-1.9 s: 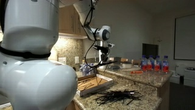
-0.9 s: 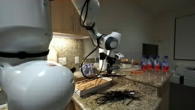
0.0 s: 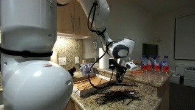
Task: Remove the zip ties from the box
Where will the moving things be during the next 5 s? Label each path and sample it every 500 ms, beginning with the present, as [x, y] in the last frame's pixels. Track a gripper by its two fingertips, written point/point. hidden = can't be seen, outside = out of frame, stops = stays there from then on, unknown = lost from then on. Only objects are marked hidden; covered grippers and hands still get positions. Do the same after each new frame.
thick bundle of black zip ties: [121, 85] [122, 94] stops
gripper: [117, 86]/[116, 85] [121, 89]/[120, 86] [118, 85]/[115, 80] [110, 79]/[106, 73] [97, 73]/[92, 69] [91, 73]/[86, 71] [87, 77]/[83, 75] [86, 80]/[83, 77] [86, 83]/[84, 81] stops

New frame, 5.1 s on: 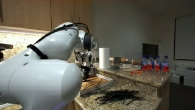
thin bundle of black zip ties: [85, 81] [85, 80] [86, 76] [89, 74] [96, 73] [107, 75] [115, 80] [121, 87] [121, 93] stops
gripper: [86, 81]/[85, 81] [86, 81]/[86, 81] [86, 77]/[86, 76] [89, 75]/[89, 74] [97, 73]/[97, 73] [108, 75]/[108, 74] [121, 81]/[121, 80] [123, 87]/[123, 86] [124, 88]/[123, 84] [116, 80]/[113, 75] [104, 74]/[99, 71]

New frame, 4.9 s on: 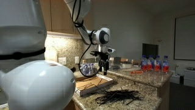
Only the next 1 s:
gripper: [105, 75]/[101, 72] [98, 68]/[92, 68] [95, 67]/[87, 68]

